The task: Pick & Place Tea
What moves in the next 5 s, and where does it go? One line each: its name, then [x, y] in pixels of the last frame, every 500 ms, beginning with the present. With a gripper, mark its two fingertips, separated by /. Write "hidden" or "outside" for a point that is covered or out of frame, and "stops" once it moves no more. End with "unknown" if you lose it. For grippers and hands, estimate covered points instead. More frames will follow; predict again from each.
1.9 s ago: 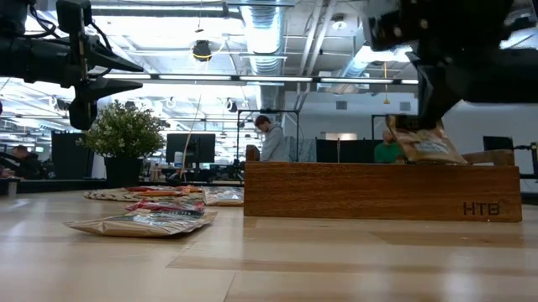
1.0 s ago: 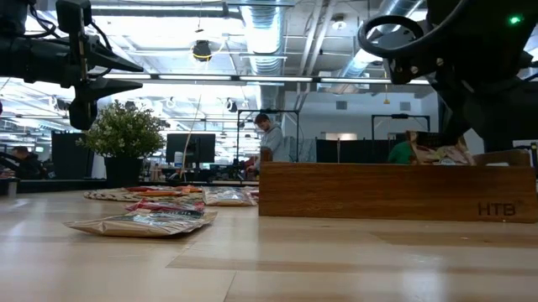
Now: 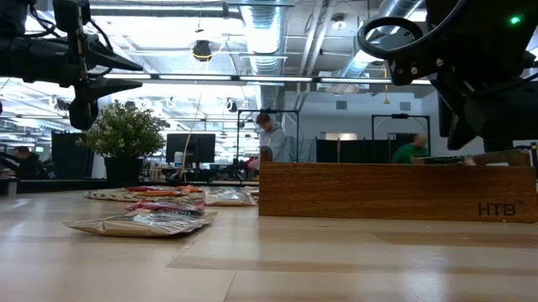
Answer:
robot's left gripper: [142, 83]/[142, 70] [142, 83]/[142, 70] [142, 83]/[142, 70] [142, 83]/[143, 69] [143, 84]/[144, 71] [143, 55]/[142, 41] [163, 34]/[163, 19] [159, 104]/[162, 94] [139, 150]/[139, 143] [198, 114]/[194, 103] [212, 170]/[204, 170]
robot's right gripper: [453, 147]/[446, 136] [462, 129]/[452, 119] [442, 73]/[439, 70] [433, 77]/[432, 77] [471, 5]/[471, 5] outside outside outside [474, 24]/[474, 24] [469, 29]/[469, 29] [469, 30]/[469, 30]

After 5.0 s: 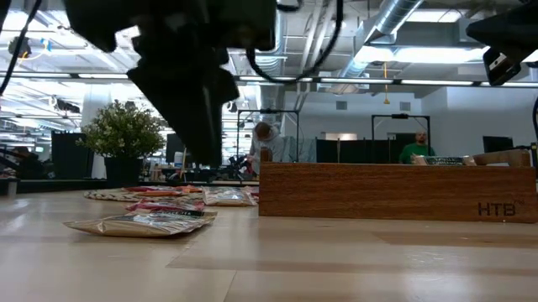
beige tea packet: [141, 223] [144, 222] [148, 220] [162, 190] [193, 117] [225, 44] [280, 13] [352, 10] [408, 9] [404, 19] [399, 29]
robot's left gripper: [212, 170]/[204, 170] [204, 189]/[196, 191] [205, 210]/[197, 215] [198, 230]/[189, 236] [195, 222]/[195, 223] [220, 99]/[220, 99] outside outside outside [404, 4]/[404, 4] [399, 13]/[399, 13]
robot's right gripper: [469, 30]/[469, 30] [469, 30]/[469, 30] [470, 29]/[469, 29] [470, 29]/[469, 29] [470, 29]/[469, 30] [470, 31]/[470, 31] [469, 32]/[469, 32] [469, 26]/[469, 26] [466, 14]/[466, 15] [453, 15]/[453, 15] outside/[442, 4]

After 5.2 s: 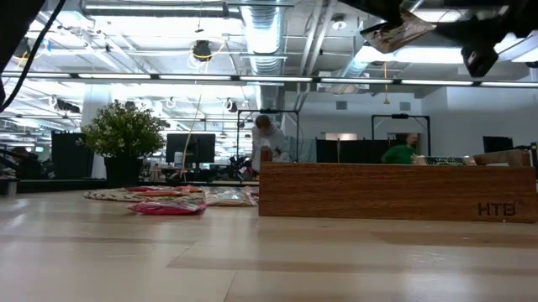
beige tea packet: [398, 33] [393, 36] [389, 40] [386, 40] [387, 39] [392, 45] [398, 54] [427, 62] [453, 89] [456, 117] [450, 134]
robot's left gripper: [397, 15]/[397, 15] [388, 19]/[388, 19] [388, 17]/[388, 17] [389, 17]/[389, 17] [391, 16]/[391, 16] [387, 16]/[391, 18] [336, 1]/[344, 11] [314, 17]/[320, 24] [249, 62]/[257, 65] [229, 49]/[237, 52] [225, 50]/[233, 52]
robot's right gripper: [441, 5]/[430, 30] [403, 20]/[397, 47] [390, 31]/[388, 50] [392, 36]/[392, 37] [392, 36]/[392, 37] [392, 36]/[392, 36] [395, 47]/[395, 47] [441, 48]/[441, 48] [464, 83]/[464, 83] [467, 105]/[467, 105] [455, 126]/[455, 126]

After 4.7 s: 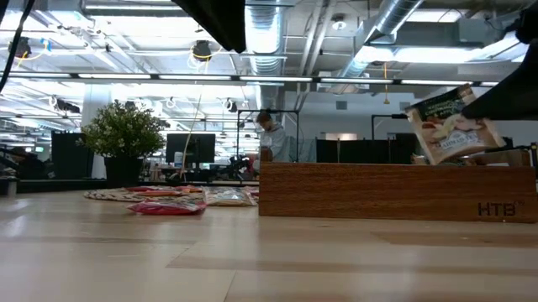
beige tea packet: [455, 125] [447, 139] [447, 139] [454, 167] [453, 175] stops
robot's left gripper: [227, 49]/[235, 52] [225, 50]/[233, 52] [224, 50]/[232, 52] [224, 50]/[232, 52] [224, 51]/[232, 53] [224, 51]/[232, 54] [226, 51]/[234, 54] [181, 71]/[187, 74] [154, 92]/[160, 91] [148, 102]/[152, 102] [157, 104]/[161, 105]
robot's right gripper: [463, 116]/[463, 116] [455, 131]/[455, 131] [455, 132]/[455, 132] [458, 136]/[459, 141] [460, 119]/[460, 127] [418, 103]/[419, 106] [374, 112]/[375, 117] [351, 87]/[353, 92] [341, 132]/[343, 135] [331, 150]/[336, 154] [335, 164]/[347, 169]

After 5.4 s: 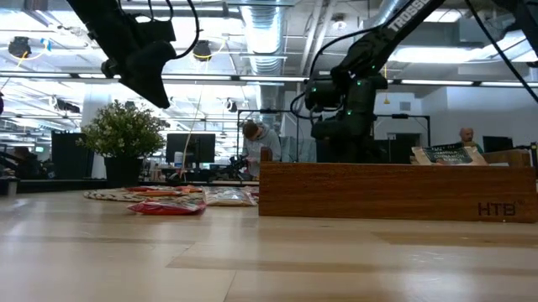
robot's right gripper: [338, 186]/[351, 190] [331, 179]/[346, 184] [328, 177]/[347, 184] [326, 174]/[347, 182] [316, 169]/[335, 179] [320, 160]/[338, 166] [333, 172]/[351, 174] [330, 182]/[345, 179] [326, 183]/[340, 179] [323, 182]/[332, 180] [318, 183]/[327, 181]

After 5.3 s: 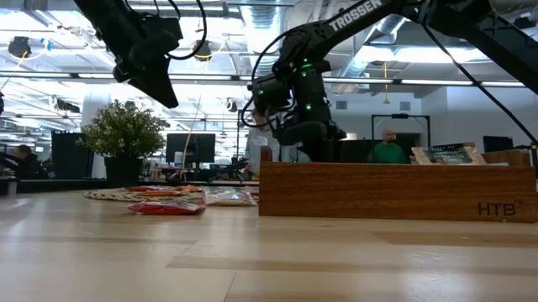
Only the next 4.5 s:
robot's right gripper: [327, 182]/[334, 179] [321, 184]/[335, 185] [328, 184]/[345, 185] [329, 178]/[349, 181] [312, 191]/[334, 197] [318, 195]/[336, 199] [323, 197]/[329, 198] [331, 190]/[331, 190] [339, 169]/[339, 169] [343, 103]/[343, 103]

